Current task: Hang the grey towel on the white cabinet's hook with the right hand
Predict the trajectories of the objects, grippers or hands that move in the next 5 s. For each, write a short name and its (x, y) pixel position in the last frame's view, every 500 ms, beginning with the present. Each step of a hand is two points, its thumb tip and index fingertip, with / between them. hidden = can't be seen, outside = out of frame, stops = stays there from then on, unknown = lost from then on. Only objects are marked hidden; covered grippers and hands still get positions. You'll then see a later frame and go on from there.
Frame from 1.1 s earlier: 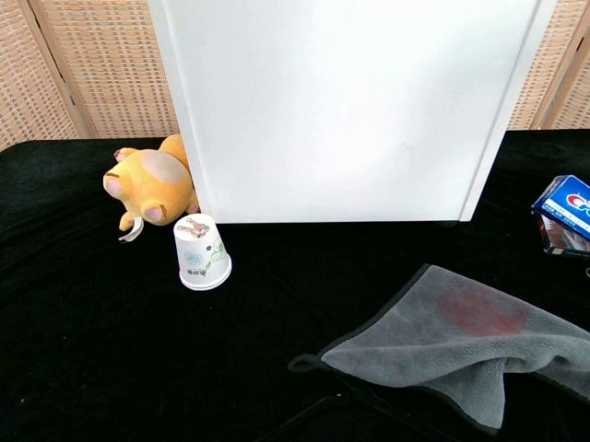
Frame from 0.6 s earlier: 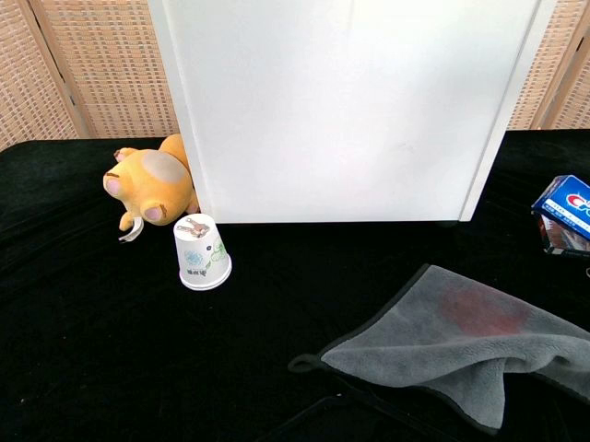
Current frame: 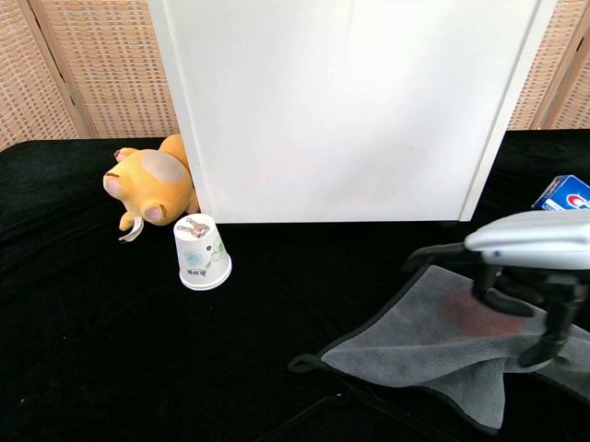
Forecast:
grey towel: (472, 339) (472, 339) (473, 340) (480, 340) (485, 281) (484, 184) (505, 127) (505, 108) (498, 99) (490, 100) (501, 113)
five-fingered robot hand: (521, 362)/(404, 269) (461, 385)/(362, 304) (447, 382)/(370, 318) (437, 361)/(396, 322) (451, 276)/(431, 241) (478, 152)/(463, 107) (498, 87)/(490, 41) (482, 60)/(479, 16) (477, 49)/(472, 3) (468, 52)/(462, 6) (480, 66)/(477, 26)

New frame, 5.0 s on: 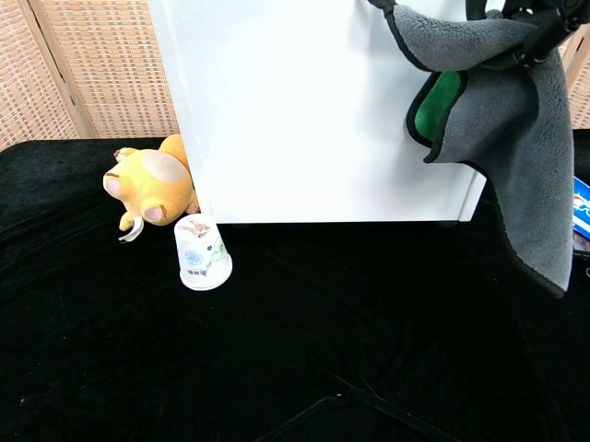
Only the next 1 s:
grey towel: (501, 113) (392, 217) (369, 193)
five-fingered robot hand: (480, 66)/(477, 26) (499, 99)/(459, 30) outside

